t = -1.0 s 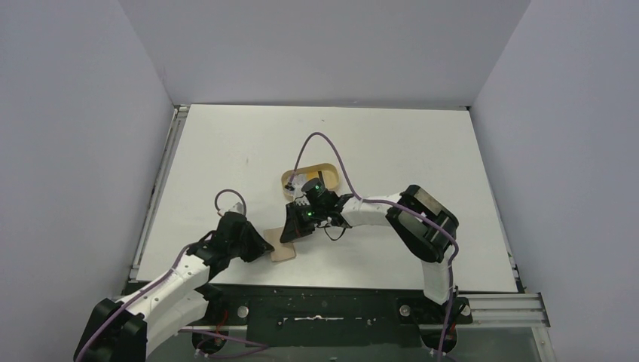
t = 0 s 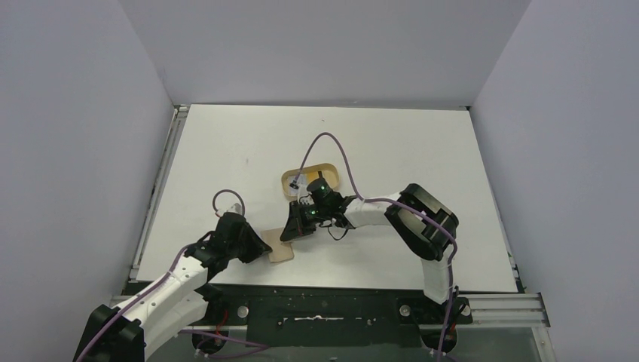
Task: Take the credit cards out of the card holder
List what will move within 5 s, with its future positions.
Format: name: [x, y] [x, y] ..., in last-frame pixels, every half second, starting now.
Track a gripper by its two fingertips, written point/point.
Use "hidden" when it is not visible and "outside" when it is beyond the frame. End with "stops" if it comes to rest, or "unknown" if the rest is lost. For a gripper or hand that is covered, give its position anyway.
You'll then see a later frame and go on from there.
tan card holder: [278, 246] [277, 246] [277, 246] [276, 246] [276, 246] [276, 246] [276, 246] [276, 246] [280, 242] [290, 232] [295, 227]
robot's left gripper: [270, 250]/[270, 250] [270, 250]/[270, 250] [270, 250]/[270, 250] [269, 250]/[269, 250] [269, 250]/[269, 250] [268, 250]/[268, 250] [268, 251]/[268, 251] [268, 251]/[268, 251] [271, 247]/[271, 247] [280, 234]/[285, 231] [280, 212]/[302, 203]
robot's right gripper: [281, 240]/[281, 240] [279, 244]/[279, 244] [279, 243]/[279, 243] [278, 242]/[278, 242] [277, 243]/[277, 243] [277, 244]/[277, 244] [276, 245]/[276, 245] [273, 250]/[273, 250] [280, 243]/[293, 238] [307, 225]/[322, 221] [319, 215]/[338, 211]

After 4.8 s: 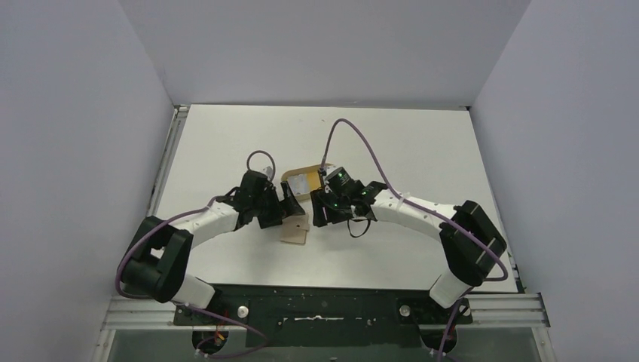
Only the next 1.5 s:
robot's left gripper: [284, 222]/[303, 212] [250, 188]/[274, 180] [205, 176]/[231, 167] [204, 177]/[230, 168]
robot's right gripper: [315, 222]/[330, 219] [325, 202]/[349, 199] [365, 175]/[394, 177] [373, 182]/[403, 184]

